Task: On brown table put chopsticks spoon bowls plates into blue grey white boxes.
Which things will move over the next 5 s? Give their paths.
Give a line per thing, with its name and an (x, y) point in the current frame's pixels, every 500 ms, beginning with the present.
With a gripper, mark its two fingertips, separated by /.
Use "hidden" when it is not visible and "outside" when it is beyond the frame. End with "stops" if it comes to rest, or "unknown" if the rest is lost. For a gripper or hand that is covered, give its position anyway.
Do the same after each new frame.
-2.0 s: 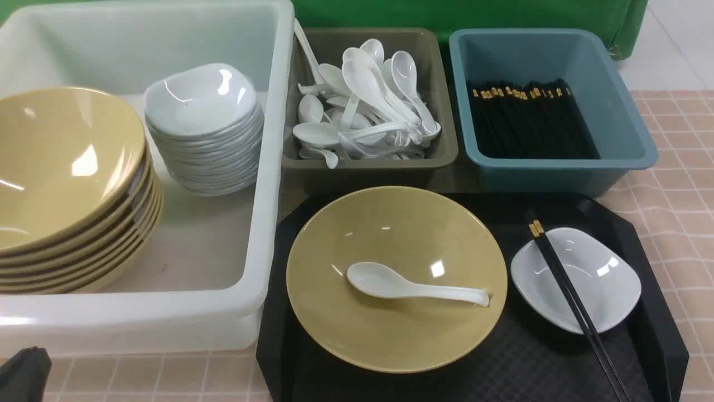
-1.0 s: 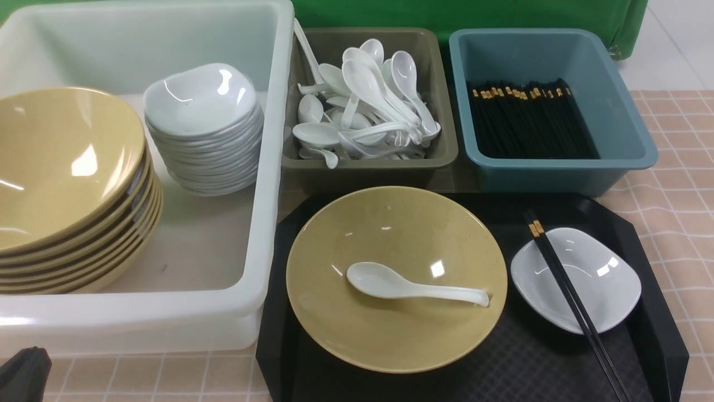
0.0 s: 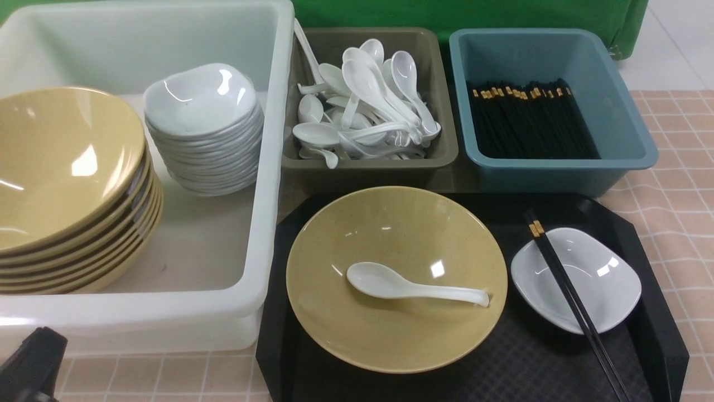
black chopsticks with gold bands: (577, 306) (577, 306) (577, 306) (577, 306) (579, 308) (580, 308) (575, 158) (556, 78) hidden hidden hidden
white soup spoon: (411, 286) (411, 286) (411, 286) (411, 286) (413, 288) (413, 288) (413, 288) (413, 288) (413, 288) (413, 288) (394, 200)
robot's left gripper: (53, 342)/(53, 342) (71, 326)/(71, 326) (66, 220)/(66, 220) (260, 248)/(260, 248) (367, 285)/(367, 285) (368, 288)/(368, 288) (377, 229)/(377, 229) (400, 22)/(401, 22) (316, 94)/(316, 94) (224, 250)/(224, 250) (242, 232)/(243, 232)
robot's right gripper: outside outside outside (650, 261)/(656, 258) (558, 283)/(603, 265) (556, 298)/(580, 287) (562, 218)/(575, 213) (529, 5)/(541, 3) (525, 69)/(567, 59) (455, 186)/(480, 150) (425, 317)/(426, 271)

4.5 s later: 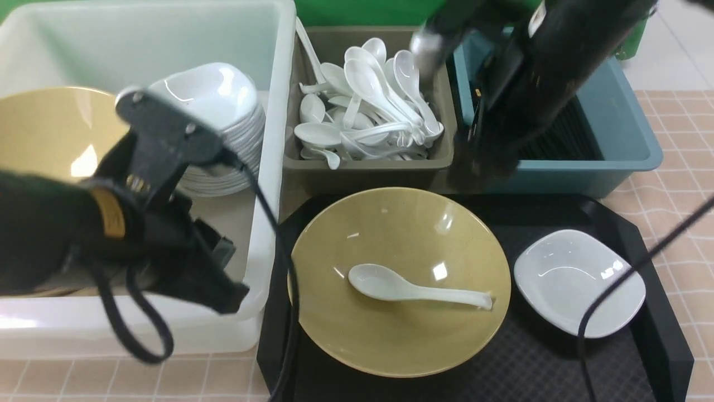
white soup spoon: (413, 288) (394, 200) (375, 113) (361, 51) (372, 94) (376, 111) (376, 111) hidden (376, 111) stops
large yellow bowl: (399, 283) (399, 283) (399, 283) (399, 283) (399, 283) (399, 283) (417, 287) (379, 201) (173, 97) (36, 143) (27, 163)
robot's left gripper: (224, 250)/(224, 250) (242, 232)/(243, 232) (249, 220)/(249, 220) (234, 143)/(235, 143) (277, 132)/(301, 140) (337, 188)/(367, 211) (341, 233)/(365, 250) (346, 186)/(347, 186) outside outside outside
robot's right gripper: (455, 186)/(480, 150) (425, 317)/(426, 271) (411, 279)/(412, 266) (370, 54)/(380, 46) (370, 82)/(409, 54) (460, 70)/(490, 40) (485, 127)/(505, 102) (490, 114)/(497, 104) (491, 66)/(495, 60) (484, 65)/(488, 59) (484, 66)/(489, 59)

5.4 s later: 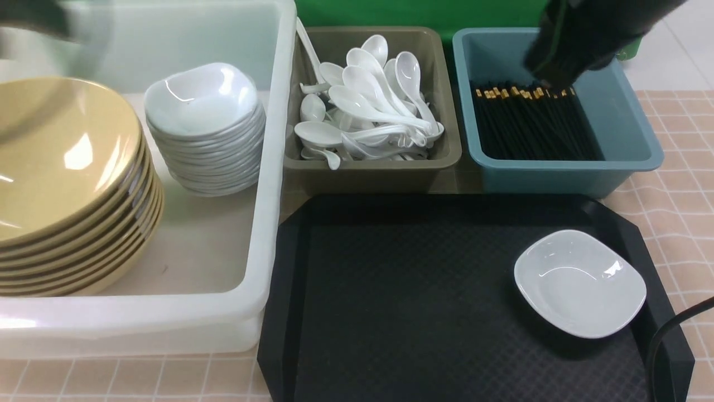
small white dish: (580, 284) (580, 284) (580, 284) (524, 169) (205, 4) (190, 65) (190, 91) (200, 96) stops
robot's left gripper: (31, 44)/(92, 33) (438, 194)/(482, 213) (519, 262)/(560, 278) (489, 140)/(490, 140) outside (153, 67)/(163, 68) outside/(156, 4) outside (39, 241)/(40, 241) (8, 322)/(9, 322) (17, 328)/(18, 329)
robot's right gripper: (536, 71)/(543, 63) (693, 101)/(704, 92) outside (691, 64)/(706, 53) (434, 91)/(442, 80) (414, 110)/(421, 98) (457, 115)/(464, 103) (621, 129)/(632, 114) outside outside outside

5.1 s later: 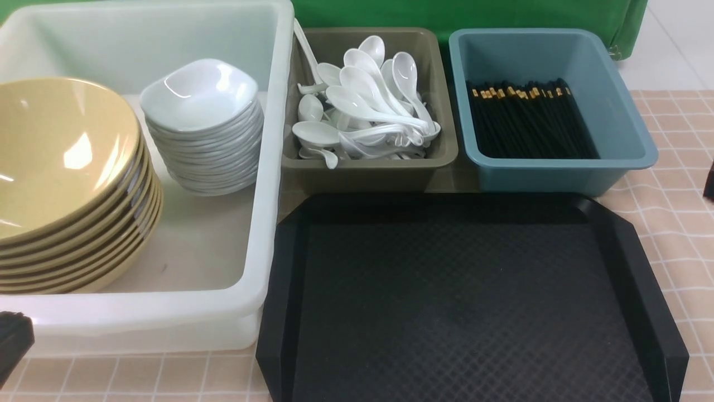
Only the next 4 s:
robot's left gripper: (18, 328)/(18, 329) (18, 328)/(18, 329) (19, 329)/(19, 329) (19, 329)/(19, 329) (26, 332)/(27, 332) (24, 329)/(24, 329) (48, 361)/(48, 361) stops

